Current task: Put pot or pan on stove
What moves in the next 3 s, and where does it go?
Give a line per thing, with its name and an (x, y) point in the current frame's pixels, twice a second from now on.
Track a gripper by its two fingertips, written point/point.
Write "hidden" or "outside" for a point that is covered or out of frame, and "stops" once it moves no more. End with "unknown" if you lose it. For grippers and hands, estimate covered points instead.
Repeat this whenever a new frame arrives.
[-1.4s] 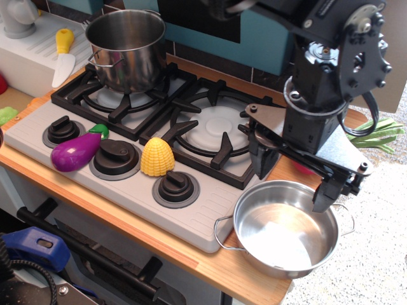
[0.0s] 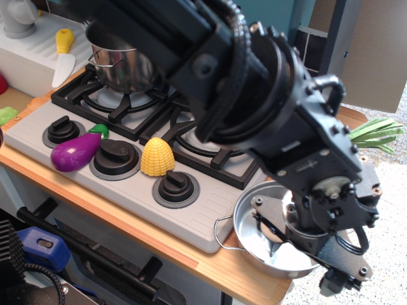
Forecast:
shallow steel pan: (286, 229) (282, 230) (278, 224) (258, 178) (226, 135) (225, 107) (225, 114)
black robot gripper: (272, 248)/(323, 294) (290, 258)/(321, 285) (304, 256)/(319, 269) (287, 211)/(297, 223) (244, 162)/(251, 179) (231, 133)/(235, 149) (230, 136)/(234, 151)

